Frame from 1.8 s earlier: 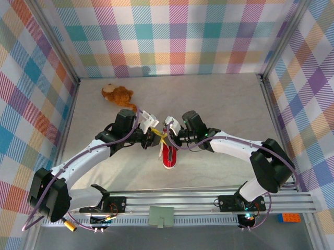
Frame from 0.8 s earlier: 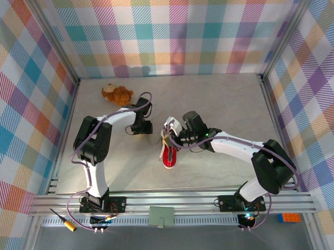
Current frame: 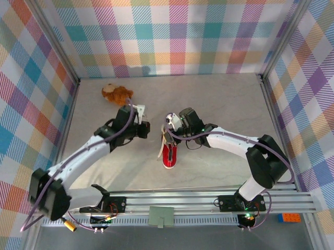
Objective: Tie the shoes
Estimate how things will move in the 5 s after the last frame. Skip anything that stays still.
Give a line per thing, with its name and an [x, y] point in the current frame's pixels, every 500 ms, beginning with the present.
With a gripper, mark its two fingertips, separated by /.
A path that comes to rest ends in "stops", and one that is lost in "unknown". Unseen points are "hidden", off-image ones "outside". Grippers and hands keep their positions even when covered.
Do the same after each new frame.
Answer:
white shoelace: [163, 141] [166, 139] [173, 144] [171, 146] stops
robot's left gripper: [149, 127]/[149, 127] [186, 157]/[186, 157] [186, 144]/[192, 151] [145, 125]/[155, 129] [157, 131]/[165, 133] [164, 128]/[164, 128] [162, 128]/[162, 128] [164, 130]/[164, 130] [165, 129]/[165, 129] [158, 139]/[162, 140] [152, 135]/[157, 139]
robot's right gripper: [165, 136]/[165, 136] [164, 136]/[164, 136] [164, 137]/[164, 137] [164, 138]/[164, 138] [163, 140]/[163, 140] [168, 147]/[171, 140] [176, 156]/[180, 150] [176, 153]/[178, 150] [177, 148]/[177, 148] stops

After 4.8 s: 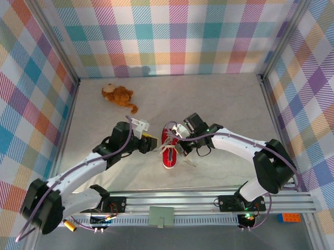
robot's left gripper: [151, 137]/[157, 140] [159, 142]/[162, 145] [166, 143]/[169, 148] [169, 146]/[171, 149] [170, 145]/[171, 147] [169, 143]/[171, 148] [172, 147]/[172, 148] [168, 149]/[168, 150] stops
robot's right gripper: [176, 149]/[176, 149] [175, 150]/[175, 150] [175, 150]/[175, 150] [174, 150]/[174, 150] [175, 149]/[175, 149] [175, 148]/[175, 148] [175, 148]/[175, 147] [171, 129]/[176, 128] [168, 137]/[173, 137] [168, 140]/[171, 140] [170, 137]/[170, 137]

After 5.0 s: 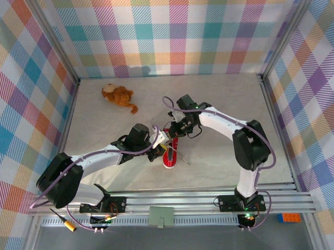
robot's left gripper: [166, 150]/[166, 150] [166, 144]/[166, 144] [167, 143]/[167, 143] [167, 143]/[167, 143] [167, 143]/[167, 143] [167, 143]/[167, 143] [167, 143]/[167, 143] [167, 143]/[167, 143] [164, 141]/[166, 143] [159, 136]/[163, 139] [151, 138]/[157, 138]

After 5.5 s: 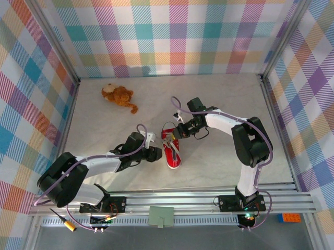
robot's left gripper: [157, 151]/[162, 152] [166, 154]/[166, 154] [165, 157]/[165, 157] [166, 167]/[166, 167] [167, 170]/[167, 170] [154, 157]/[163, 161] [153, 136]/[164, 134] [156, 140]/[165, 136] [162, 138]/[162, 138] [167, 143]/[167, 143] [185, 148]/[185, 148]
robot's right gripper: [172, 138]/[172, 138] [172, 138]/[172, 138] [174, 137]/[174, 137] [175, 135]/[175, 135] [175, 134]/[175, 134] [174, 133]/[174, 133] [174, 133]/[174, 133] [174, 133]/[174, 133] [174, 133]/[174, 133] [170, 129]/[170, 129] [165, 131]/[165, 131]

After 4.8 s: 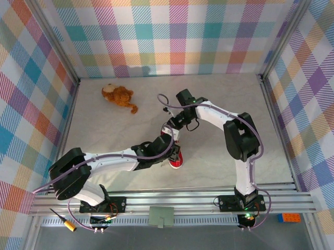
robot's left gripper: [178, 147]/[178, 147] [185, 151]/[185, 151] [179, 148]/[186, 152] [159, 131]/[170, 133] [153, 138]/[163, 136] [153, 139]/[163, 137] [151, 138]/[160, 135] [151, 142]/[161, 139] [155, 145]/[163, 143] [160, 149]/[167, 148] [167, 150]/[167, 150]
robot's right gripper: [167, 130]/[167, 130] [160, 132]/[160, 132] [157, 130]/[162, 127] [178, 136]/[184, 132] [182, 146]/[186, 141] [175, 146]/[177, 141] [178, 143]/[178, 143] [180, 139]/[180, 138] [186, 143]/[188, 135] [186, 158]/[188, 151] [187, 157]/[188, 154]

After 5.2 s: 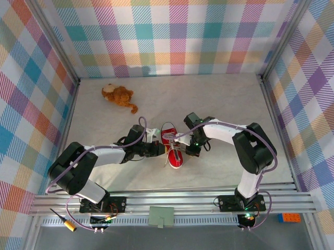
robot's left gripper: [167, 150]/[167, 150] [160, 153]/[160, 153] [155, 156]/[155, 156] [154, 157]/[154, 157] [152, 157]/[152, 157] [144, 145]/[152, 145] [158, 138]/[165, 138] [166, 144]/[173, 143] [166, 143]/[173, 143] [166, 144]/[173, 143] [166, 140]/[173, 141]
robot's right gripper: [188, 154]/[188, 154] [192, 148]/[192, 148] [194, 144]/[194, 144] [195, 144]/[195, 144] [194, 145]/[194, 145] [189, 144]/[194, 138] [179, 142]/[183, 138] [177, 147]/[180, 143] [179, 146]/[180, 146] [181, 143]/[181, 143] [181, 142]/[181, 142]

